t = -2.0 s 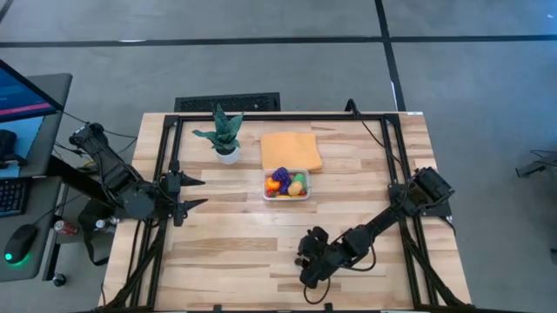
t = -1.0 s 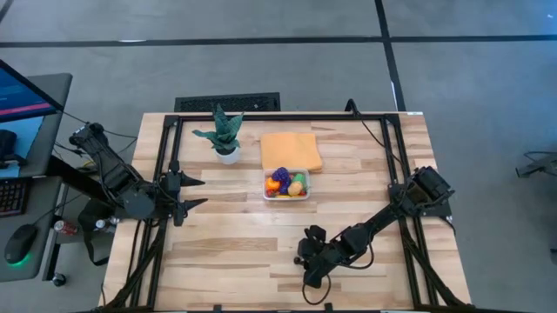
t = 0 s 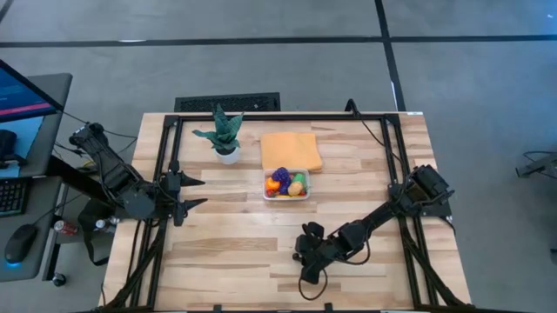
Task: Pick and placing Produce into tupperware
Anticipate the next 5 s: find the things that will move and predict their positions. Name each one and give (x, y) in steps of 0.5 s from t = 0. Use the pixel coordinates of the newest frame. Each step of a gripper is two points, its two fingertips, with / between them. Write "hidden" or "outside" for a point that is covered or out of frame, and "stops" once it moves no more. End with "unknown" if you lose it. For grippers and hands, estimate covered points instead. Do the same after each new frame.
small dark toy fruit: (296, 256) (297, 255) (297, 254) (297, 253) (297, 252) (297, 252) (292, 243) (287, 234) (294, 203) (299, 181) hidden
robot's right gripper: (295, 259)/(296, 251) (295, 257)/(296, 250) (295, 257)/(296, 250) (295, 255)/(297, 248) (295, 255)/(297, 249) (295, 255)/(297, 249) (290, 255)/(291, 250) (283, 243)/(285, 237) (292, 207)/(294, 201) (297, 183)/(299, 178) (302, 174)/(305, 170)

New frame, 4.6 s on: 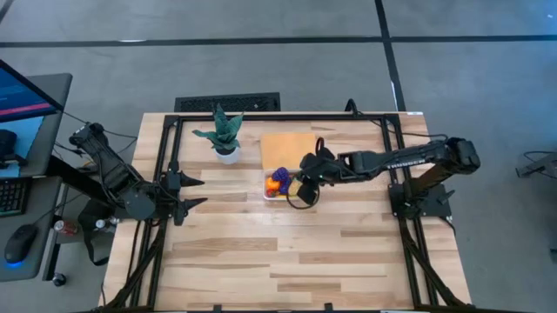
robot's left gripper: (205, 183)/(208, 198) (205, 181)/(208, 195) (204, 178)/(208, 192) (205, 179)/(209, 193) (205, 179)/(209, 193) (206, 179)/(210, 194) (209, 182)/(211, 198) (206, 213)/(199, 233) (219, 217)/(208, 236) (206, 185)/(199, 204) (191, 175)/(185, 194)
robot's right gripper: (298, 179)/(301, 174) (302, 173)/(305, 169) (300, 175)/(302, 171) (298, 175)/(300, 171) (295, 177)/(299, 169) (286, 170)/(291, 160) (279, 157)/(285, 147) (266, 165)/(269, 152) (263, 183)/(260, 166) (282, 186)/(278, 168) (296, 173)/(293, 155)

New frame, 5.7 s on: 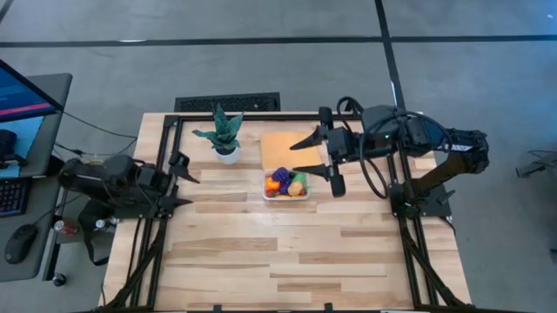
robot's left gripper: (200, 182)/(194, 200) (201, 173)/(197, 190) (203, 168)/(200, 185) (201, 161)/(200, 177) (210, 167)/(209, 182) (218, 178)/(216, 193) (220, 180)/(218, 194) (219, 182)/(217, 197) stops

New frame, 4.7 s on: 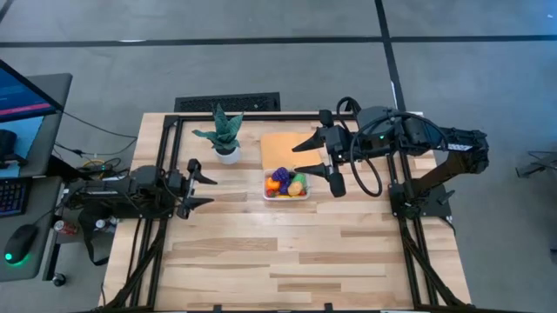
robot's right gripper: (295, 169)/(293, 152) (295, 169)/(293, 152) (305, 148)/(305, 131) (316, 156)/(317, 141) (326, 160)/(326, 146) (337, 164)/(336, 152) (343, 168)/(343, 156) (348, 172)/(348, 161) (350, 174)/(349, 164) (350, 176)/(349, 166) (348, 180)/(347, 171)

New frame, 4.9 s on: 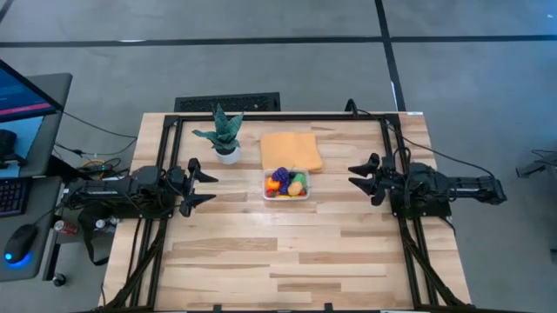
robot's right gripper: (348, 178)/(348, 169) (347, 187)/(346, 177) (346, 190)/(344, 180) (349, 193)/(347, 182) (348, 193)/(346, 182) (350, 198)/(347, 185) (348, 198)/(345, 185) (348, 197)/(345, 185) (348, 196)/(346, 183) (349, 201)/(347, 188) (350, 201)/(346, 188)

